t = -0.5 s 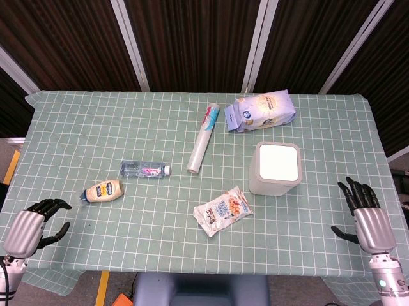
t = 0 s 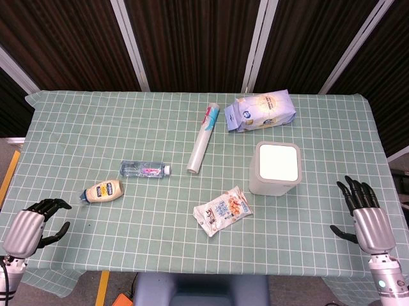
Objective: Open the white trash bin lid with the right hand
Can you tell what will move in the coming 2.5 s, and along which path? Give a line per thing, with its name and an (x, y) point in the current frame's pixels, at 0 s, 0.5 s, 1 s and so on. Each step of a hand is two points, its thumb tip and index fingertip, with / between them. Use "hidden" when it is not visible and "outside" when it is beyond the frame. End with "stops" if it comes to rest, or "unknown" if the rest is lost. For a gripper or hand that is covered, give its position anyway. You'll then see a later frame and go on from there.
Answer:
right robot hand: (331, 226)/(337, 182) (323, 205)/(322, 173) (300, 195)/(293, 165) (294, 198)/(285, 168) (295, 197)/(287, 167) (296, 195)/(289, 164)

